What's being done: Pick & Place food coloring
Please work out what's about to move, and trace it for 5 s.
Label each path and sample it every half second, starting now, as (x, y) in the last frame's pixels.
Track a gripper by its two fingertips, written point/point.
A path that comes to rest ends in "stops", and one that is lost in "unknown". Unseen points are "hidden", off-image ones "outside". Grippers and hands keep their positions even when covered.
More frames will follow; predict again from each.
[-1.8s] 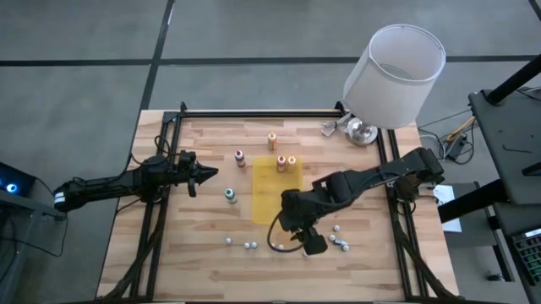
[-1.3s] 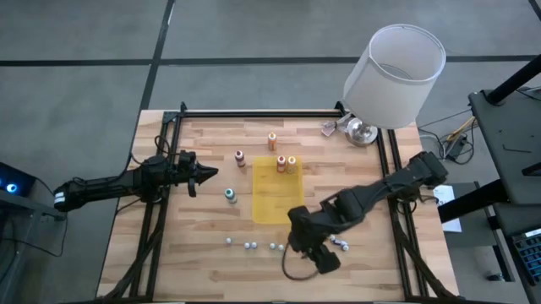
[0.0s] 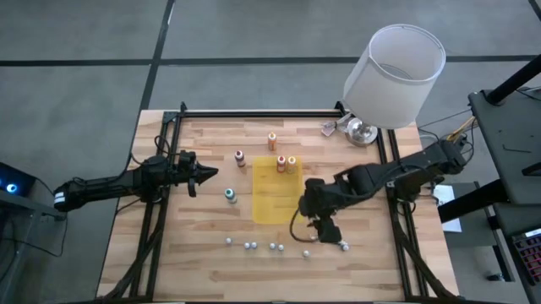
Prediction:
robot's right gripper: (308, 225)/(305, 214) (298, 197)/(297, 187) (281, 187)/(282, 178) (278, 182)/(280, 173) (281, 187)/(282, 178) (294, 191)/(294, 182) (310, 203)/(309, 193) (320, 210)/(319, 201) (327, 223)/(324, 214) (330, 230)/(328, 220) (334, 227)/(334, 217)

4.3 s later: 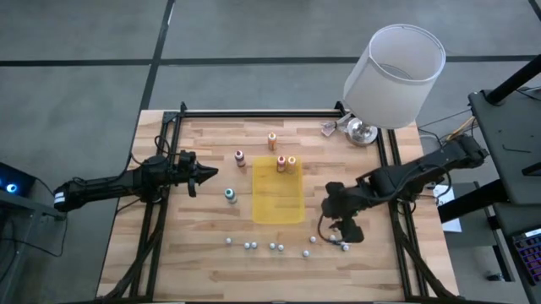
robot's right gripper: (330, 228)/(327, 218) (331, 228)/(330, 218) (338, 225)/(340, 217) (337, 228)/(339, 220) (335, 231)/(337, 222) (335, 232)/(338, 223) (336, 231)/(336, 228) (336, 231)/(337, 228) (330, 228)/(331, 225) (317, 216)/(317, 213) (297, 207)/(297, 204)

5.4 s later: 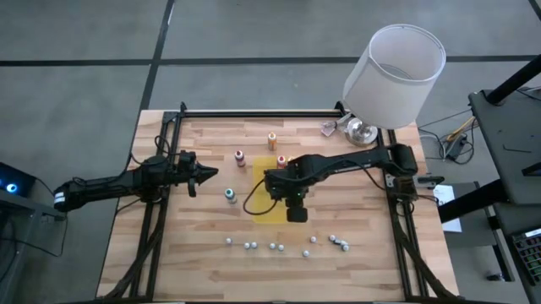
robot's right gripper: (290, 205)/(289, 202) (287, 200)/(287, 198) (283, 200)/(283, 197) (281, 193)/(281, 190) stops

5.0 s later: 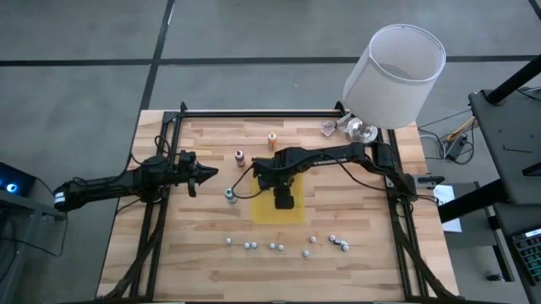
robot's right gripper: (278, 194)/(278, 189) (283, 197)/(282, 191) (297, 215)/(295, 208) (314, 238)/(310, 230) (324, 247)/(322, 238) (342, 238)/(342, 229) (343, 242)/(343, 231) (339, 244)/(339, 234) (333, 244)/(333, 234) stops

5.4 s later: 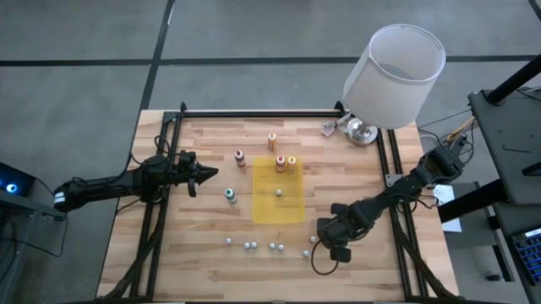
small white-capped food coloring bottle: hidden hidden (313, 218) (310, 209) (304, 202) (297, 200) hidden hidden hidden hidden hidden
robot's right gripper: (332, 240)/(332, 238) (325, 237)/(325, 234) (316, 221)/(316, 218) (310, 208)/(310, 205) (306, 201)/(306, 199) (300, 201)/(300, 198) (293, 196)/(293, 194) (290, 192)/(290, 190) stops

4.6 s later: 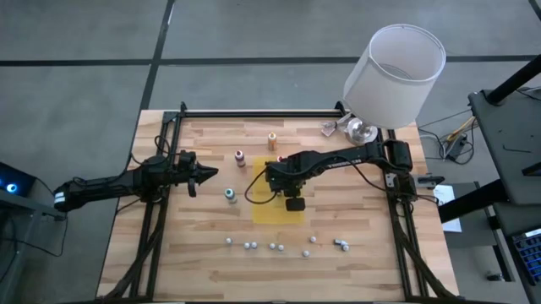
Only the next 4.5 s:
robot's right gripper: (286, 193)/(286, 191) (288, 194)/(288, 192) (287, 195)/(286, 191) (287, 195)/(286, 190) (289, 193)/(288, 187) (297, 203)/(295, 194) (306, 227)/(303, 217) (314, 245)/(310, 234) (322, 251)/(318, 240) (339, 246)/(337, 235)

